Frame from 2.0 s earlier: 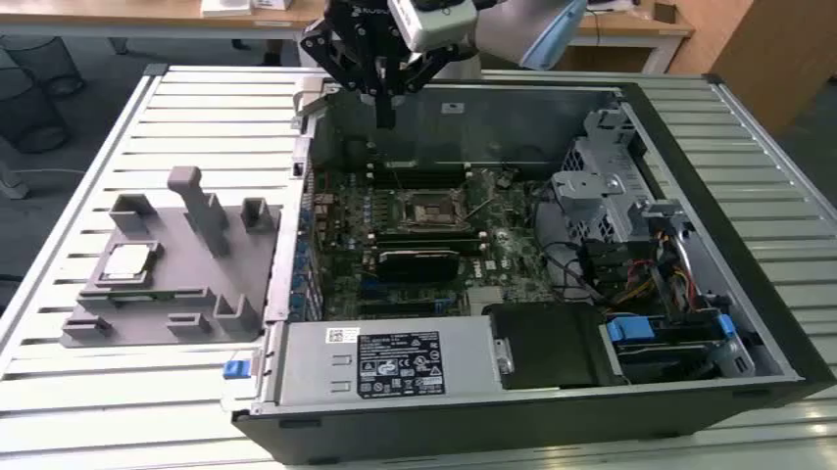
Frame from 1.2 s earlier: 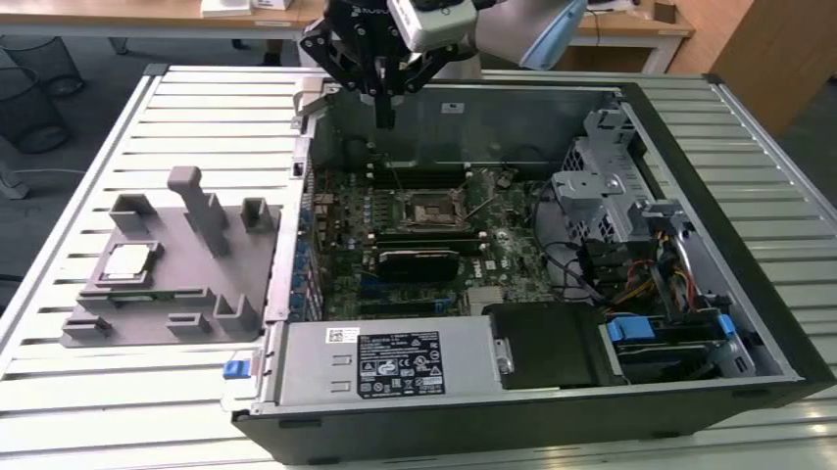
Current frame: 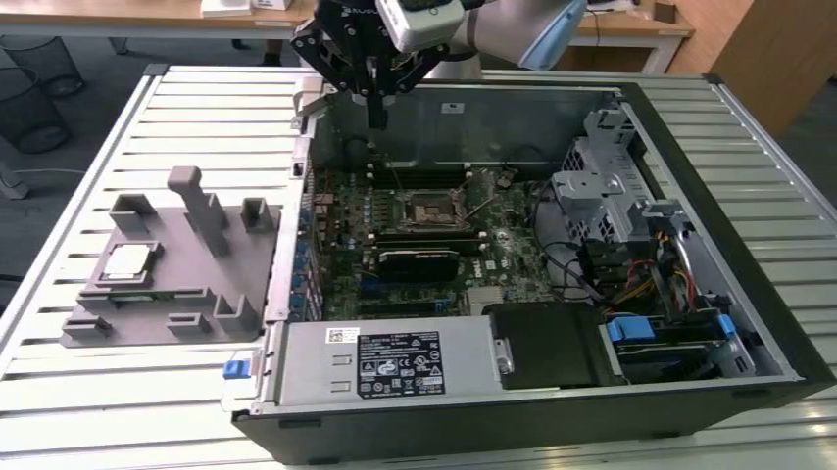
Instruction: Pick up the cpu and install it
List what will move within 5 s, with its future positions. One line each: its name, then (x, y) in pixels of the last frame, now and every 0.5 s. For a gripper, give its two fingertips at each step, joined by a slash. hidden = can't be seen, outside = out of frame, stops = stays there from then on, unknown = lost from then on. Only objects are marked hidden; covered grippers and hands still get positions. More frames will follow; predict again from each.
gripper: (379, 133)/(378, 133) (377, 133)/(376, 133) (375, 133)/(374, 133) (373, 133)/(372, 133) (370, 133)/(369, 133) (367, 133)/(367, 133) (364, 133)/(363, 133) (360, 134)/(360, 134) (356, 134)/(356, 134) (353, 134)/(352, 134) (349, 134)/(348, 134)

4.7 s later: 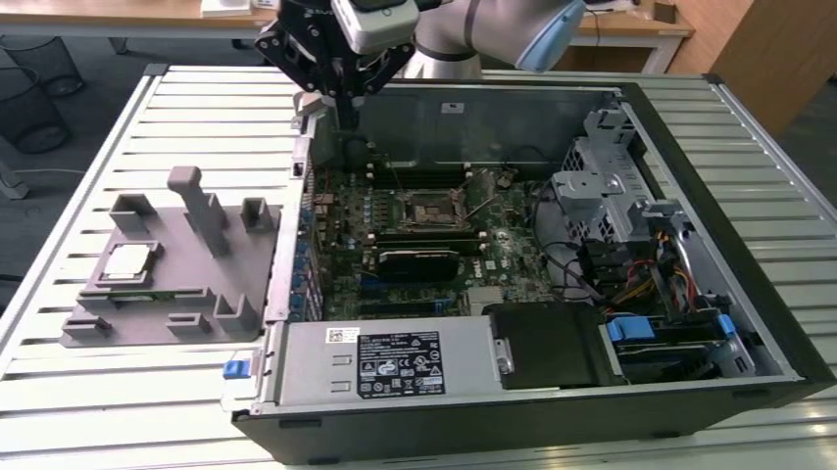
gripper: (351, 134)/(351, 134) (348, 134)/(347, 134) (344, 134)/(343, 134) (341, 134)/(340, 134) (337, 134)/(336, 134) (333, 134)/(333, 134) (330, 135)/(329, 135) (326, 135)/(326, 135) (323, 135)/(322, 135) (319, 135)/(319, 135) (316, 135)/(315, 135)

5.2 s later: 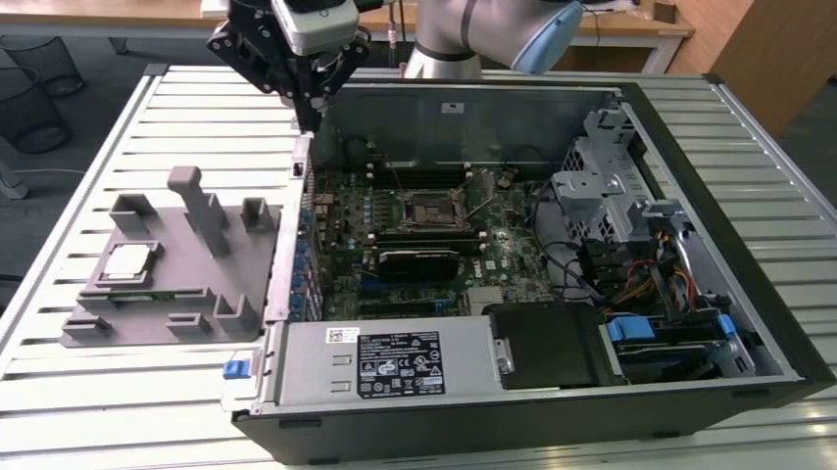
gripper: (315, 135)/(314, 135) (311, 135)/(311, 135) (307, 135)/(306, 135) (300, 136)/(300, 136) (294, 136)/(294, 136) (289, 136)/(288, 136) (284, 137)/(283, 137) (279, 137)/(278, 137) (274, 137)/(273, 137) (268, 137)/(267, 137) (262, 138)/(262, 138)

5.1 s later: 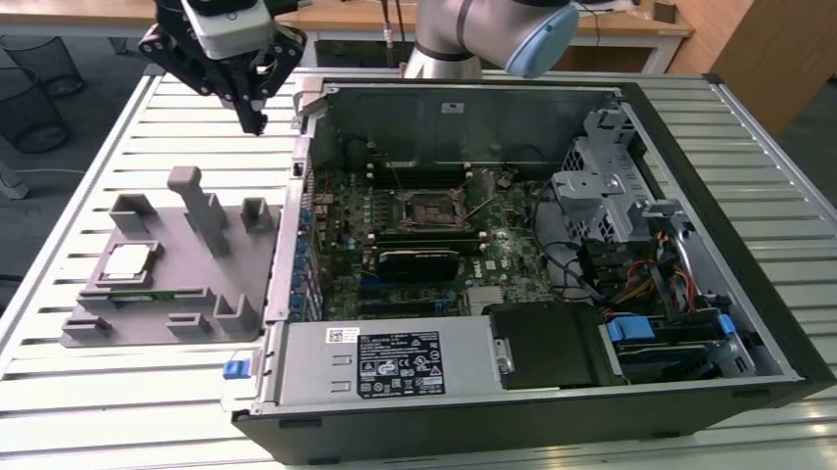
gripper: (261, 138)/(261, 138) (256, 138)/(256, 138) (251, 138)/(250, 138) (245, 139)/(245, 139) (240, 139)/(239, 139) (235, 139)/(234, 139) (229, 140)/(229, 140) (224, 140)/(223, 140) (218, 140)/(218, 140) (212, 140)/(212, 140) (205, 141)/(204, 141)

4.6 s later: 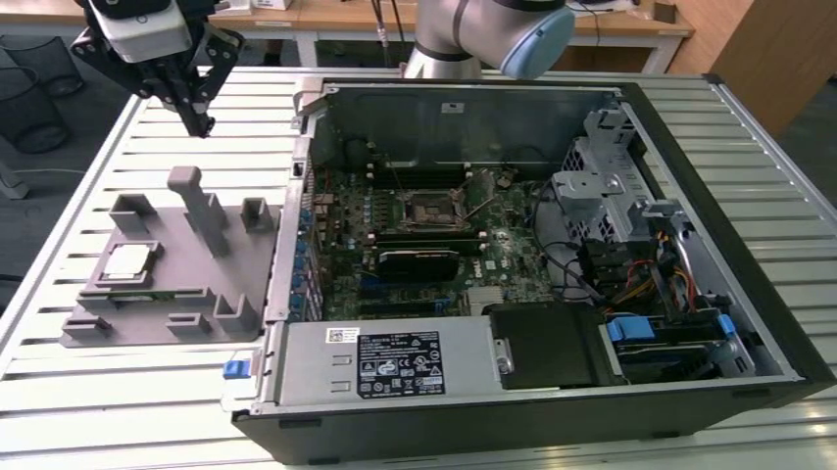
gripper: (211, 140)/(211, 140) (204, 141)/(203, 141) (196, 141)/(196, 141) (190, 141)/(189, 141) (183, 142)/(182, 142) (176, 142)/(175, 142) (169, 142)/(168, 142) (162, 143)/(162, 143) (155, 143)/(154, 143) (147, 143)/(147, 143) (139, 144)/(138, 144)

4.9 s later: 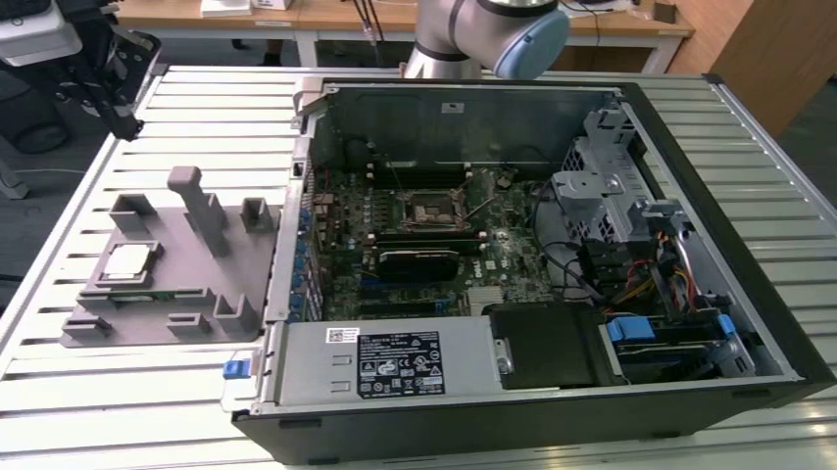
gripper: (140, 144)/(140, 144) (130, 145)/(130, 145) (117, 148)/(116, 148) (101, 149)/(100, 149) (89, 149)/(89, 149) (78, 150)/(78, 150) (76, 152)/(75, 152) (76, 155)/(75, 155) (78, 159)/(77, 159) (82, 163)/(81, 163) (85, 167)/(84, 167)

